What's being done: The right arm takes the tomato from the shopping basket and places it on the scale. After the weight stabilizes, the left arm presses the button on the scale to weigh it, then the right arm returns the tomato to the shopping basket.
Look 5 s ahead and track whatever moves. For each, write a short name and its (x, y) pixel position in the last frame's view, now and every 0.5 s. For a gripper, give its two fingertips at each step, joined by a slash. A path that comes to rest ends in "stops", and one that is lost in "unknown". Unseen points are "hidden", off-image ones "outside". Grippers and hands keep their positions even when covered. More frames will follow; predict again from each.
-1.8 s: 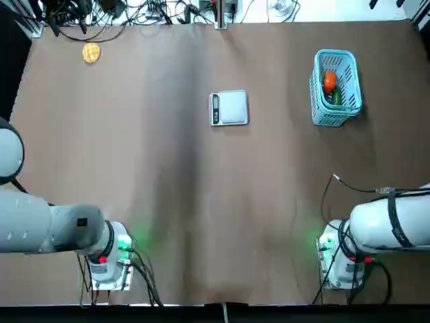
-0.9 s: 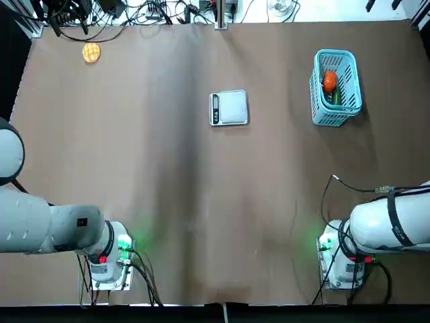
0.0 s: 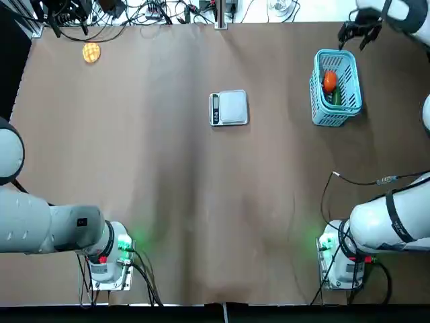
red tomato: (329, 81) (329, 81) (329, 81) (329, 81) (329, 81) (330, 82) (331, 80) (337, 71) (328, 59) (301, 62) (275, 75)
left gripper: (58, 37)/(87, 35) (58, 37)/(87, 35) (58, 37)/(87, 35) (56, 38)/(84, 35) (56, 38)/(84, 36) (56, 38)/(84, 36) (56, 38)/(84, 36) (56, 38)/(84, 36) (56, 37)/(84, 35) (62, 37)/(85, 36) (73, 39)/(88, 37)
right gripper: (340, 50)/(361, 50) (330, 66)/(350, 70) (325, 70)/(345, 75) (321, 74)/(340, 80) (320, 78)/(339, 84) (322, 80)/(338, 85) (324, 78)/(338, 83) (331, 68)/(345, 73) (322, 57)/(337, 61) (296, 60)/(309, 64) (272, 73)/(283, 78)

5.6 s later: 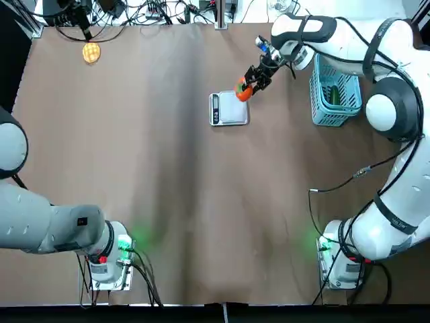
red tomato: (244, 90) (241, 93) (237, 97) (240, 97) (243, 96) stops
left gripper: (87, 42)/(91, 38) (93, 44)/(96, 41) (98, 46)/(101, 44) (99, 47)/(102, 46) (99, 47)/(103, 46) (102, 48)/(105, 46) (105, 49)/(109, 47) (109, 50)/(113, 49) (112, 52)/(116, 50) (116, 54)/(120, 53) (118, 55)/(122, 54)
right gripper: (243, 88)/(251, 95) (239, 92)/(248, 99) (236, 96)/(245, 102) (237, 95)/(248, 100) (242, 90)/(254, 95) (250, 81)/(261, 84) (279, 62)/(293, 63) (313, 40)/(331, 39) (338, 34)/(360, 31) (355, 29)/(379, 29) (359, 18)/(384, 18)

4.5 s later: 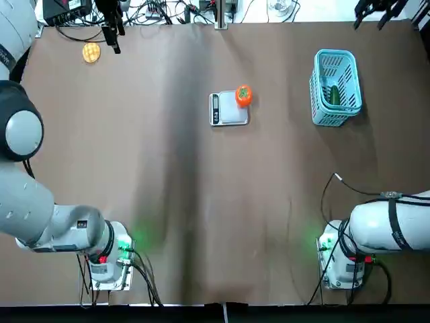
left gripper: (116, 54)/(120, 52) (118, 55)/(122, 54) (125, 58)/(129, 57) (140, 63)/(144, 61) (160, 68)/(164, 68) (181, 74)/(184, 74) (196, 83)/(199, 82) (206, 97)/(209, 96) (210, 107)/(214, 106) (214, 116)/(217, 116) (214, 119)/(217, 118)
right gripper: (355, 30)/(379, 30) (359, 18)/(384, 18) stops

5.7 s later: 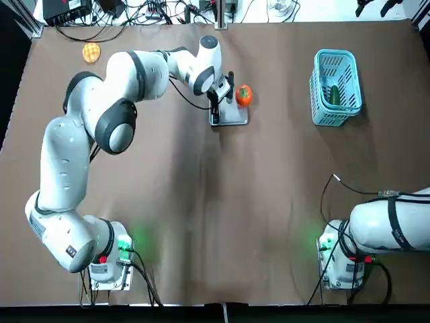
left gripper: (214, 123)/(218, 122) (214, 123)/(218, 122) (214, 122)/(218, 121) (203, 95)/(206, 94) (175, 78)/(179, 77) (146, 62)/(150, 61) (126, 53)/(130, 51) (114, 48)/(118, 46) (106, 38)/(109, 36) (84, 31)/(102, 34) (71, 30)/(96, 34)
right gripper: (357, 17)/(382, 17) (357, 17)/(382, 17) (357, 17)/(382, 17) (357, 17)/(382, 17) (353, 18)/(378, 18) (350, 20)/(374, 18) (318, 31)/(339, 34) (266, 52)/(280, 62) (254, 71)/(262, 80) (248, 83)/(256, 92) (246, 89)/(253, 97)

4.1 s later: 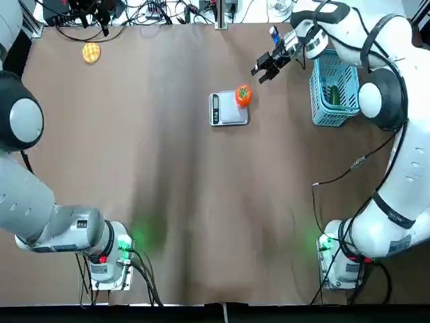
red tomato: (244, 96) (244, 96) (244, 96) (244, 96) (247, 89) (251, 79) (256, 69) (300, 57) (328, 57) (337, 68) (336, 77)
left gripper: (105, 36)/(108, 34) (81, 30)/(101, 34) (70, 30)/(96, 34) (65, 34)/(91, 35) (63, 38)/(89, 37) (64, 41)/(90, 39) (65, 44)/(91, 41) (63, 39)/(88, 36) (62, 40)/(88, 37) (65, 41)/(91, 38) (67, 40)/(92, 39)
right gripper: (252, 74)/(260, 83) (248, 85)/(255, 93) (246, 89)/(252, 98) (243, 92)/(249, 101) (246, 86)/(251, 95) (250, 76)/(256, 85) (255, 65)/(261, 74) (297, 52)/(309, 58) (324, 54)/(338, 57) (332, 65)/(346, 68) (330, 75)/(345, 77)

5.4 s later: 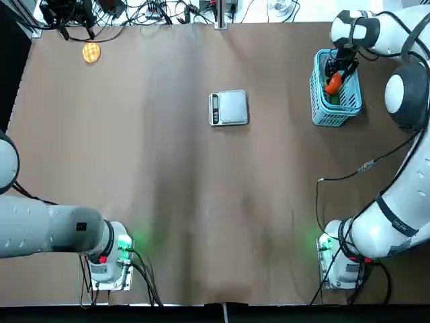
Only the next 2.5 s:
right gripper: (327, 81)/(341, 83) (327, 82)/(342, 83) (325, 80)/(344, 81) (336, 54)/(356, 54) (353, 24)/(377, 24) (363, 10)/(388, 9)

